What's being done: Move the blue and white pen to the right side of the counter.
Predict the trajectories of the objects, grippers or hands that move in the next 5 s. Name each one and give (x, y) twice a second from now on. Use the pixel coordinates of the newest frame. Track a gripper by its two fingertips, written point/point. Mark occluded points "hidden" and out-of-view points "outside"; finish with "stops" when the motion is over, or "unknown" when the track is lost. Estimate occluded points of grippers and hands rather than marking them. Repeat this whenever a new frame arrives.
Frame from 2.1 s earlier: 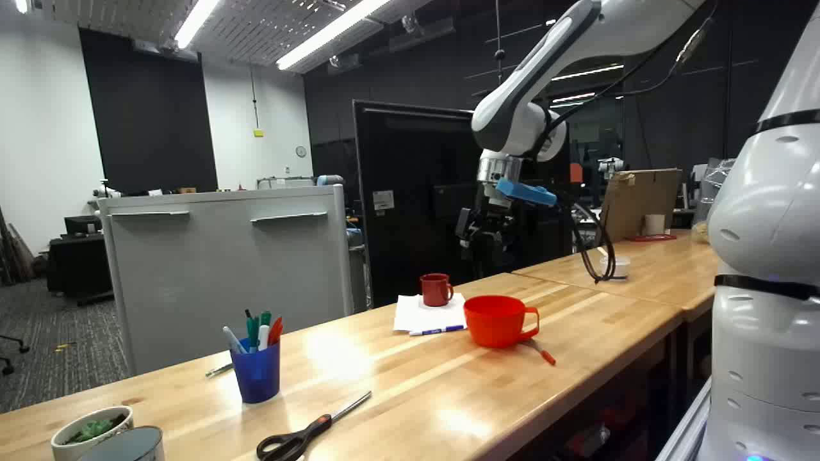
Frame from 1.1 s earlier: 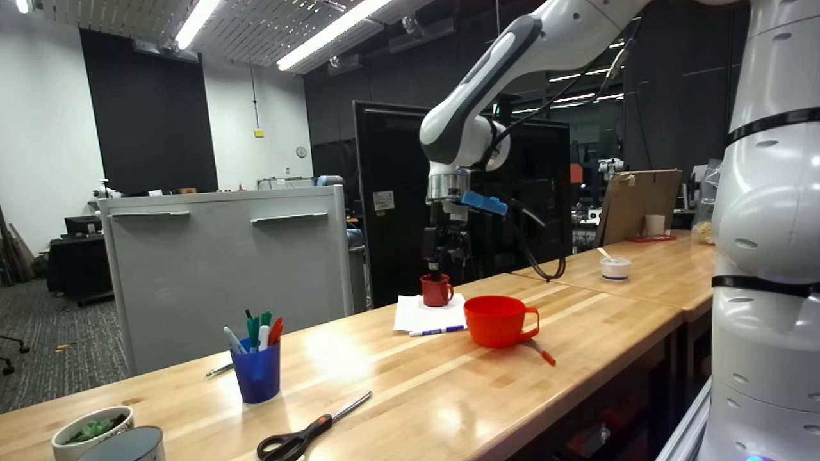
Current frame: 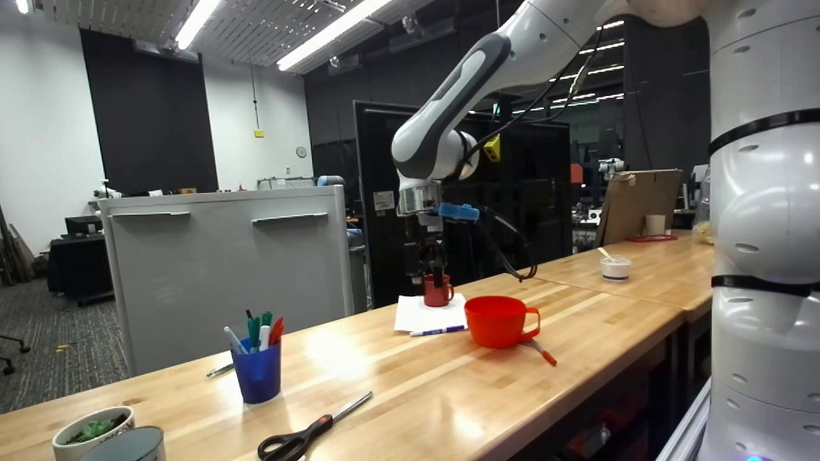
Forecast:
gripper: (439, 289)/(422, 297) (432, 292)/(424, 305) (426, 292)/(421, 307) (426, 298)/(427, 310) (422, 308)/(428, 316) (423, 318)/(429, 325) (429, 327)/(434, 332) stops

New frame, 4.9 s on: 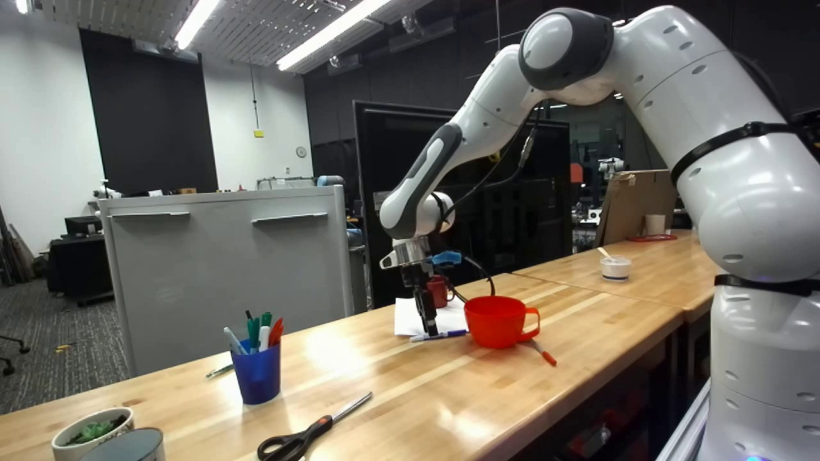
blue and white pen: (439, 336) (438, 336) (438, 338) (438, 341) (438, 344) (441, 345) (444, 346) (446, 347) (446, 347) (444, 339) (440, 301)
gripper: (429, 331)/(434, 336) (431, 332)/(437, 336) (431, 335)/(436, 338) (428, 342)/(429, 343) (426, 341)/(428, 344) (427, 337)/(432, 348) (434, 339)/(440, 353) (437, 342)/(443, 357) (440, 347)/(442, 353) (439, 344)/(439, 346) (430, 307)/(430, 309)

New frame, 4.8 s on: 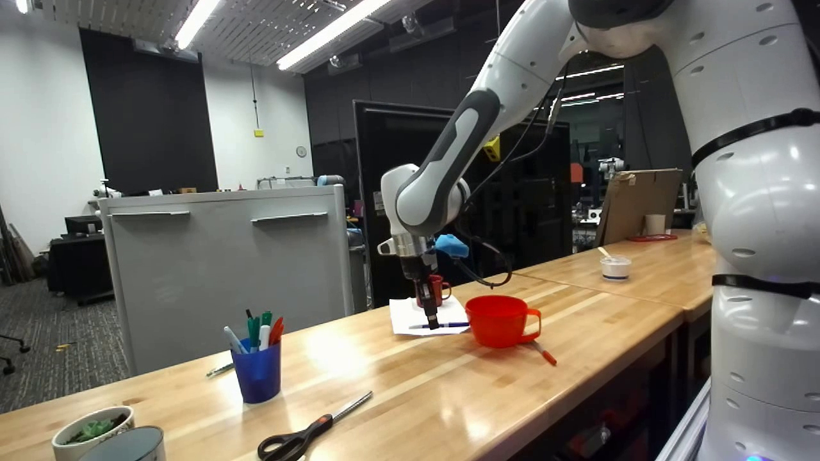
blue and white pen: (439, 325) (441, 265) (483, 227) (518, 240) (536, 276) (549, 297) (558, 307) stops
gripper: (433, 326)/(434, 328) (434, 268)/(434, 270) (478, 220)/(477, 221) (517, 239)/(515, 240) (535, 276)/(532, 277) (549, 305)/(545, 305) (560, 305)/(556, 306) (561, 305)/(554, 306) (552, 280)/(532, 285) (492, 240)/(472, 250) (424, 237)/(403, 245)

